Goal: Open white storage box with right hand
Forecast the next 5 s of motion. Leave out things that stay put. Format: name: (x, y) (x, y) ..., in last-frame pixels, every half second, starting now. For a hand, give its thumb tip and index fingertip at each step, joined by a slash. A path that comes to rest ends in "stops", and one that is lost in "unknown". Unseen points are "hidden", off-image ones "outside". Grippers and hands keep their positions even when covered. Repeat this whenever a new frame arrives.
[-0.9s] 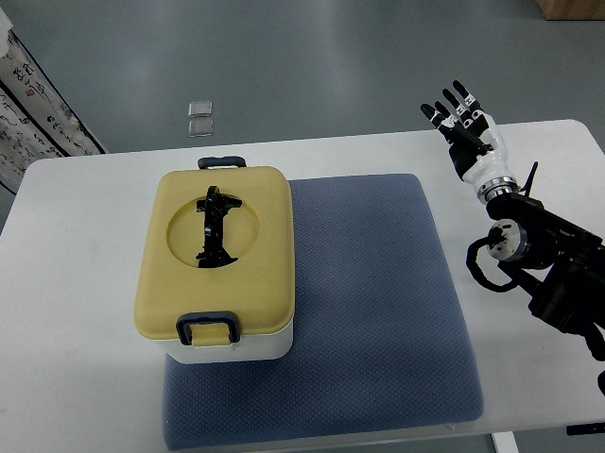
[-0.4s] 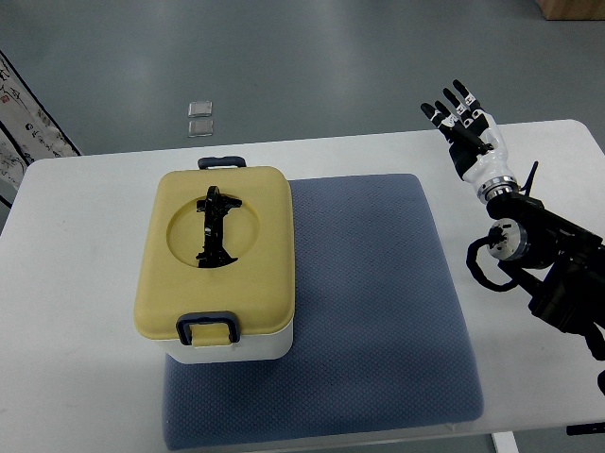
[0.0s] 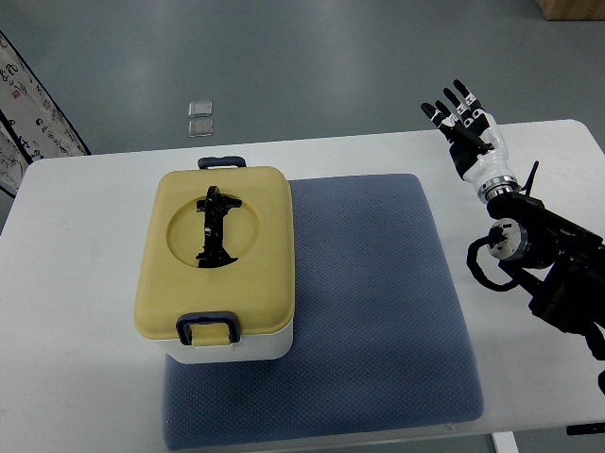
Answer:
yellow box lid with black handle: (216, 251) (216, 251) (216, 251) (216, 251) (216, 251) (216, 251) (216, 251) (216, 251) (216, 251) (212, 241) (203, 192)
right white and black robot hand: (423, 107)/(437, 103) (425, 102)/(439, 98) (424, 95)/(439, 89) (397, 83)/(414, 59) (333, 108)/(300, 47) (249, 174)/(151, 134) (248, 226)/(149, 218) (234, 233)/(172, 237) (224, 229)/(189, 240) (219, 218)/(191, 230) (213, 161)/(179, 170)

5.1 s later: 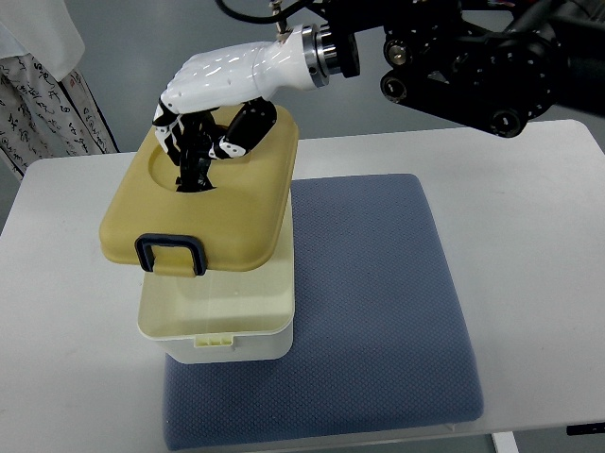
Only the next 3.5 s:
yellow box lid with black handle: (201, 186) (315, 144) (377, 171) (382, 208) (377, 230) (372, 249) stops
right white and black robot hand: (212, 154)/(178, 162) (334, 112)/(304, 110) (398, 147)/(370, 141) (400, 189)/(371, 173) (390, 222)/(353, 184) (381, 249)/(338, 190) (375, 159)/(366, 93) (415, 89)/(426, 80)

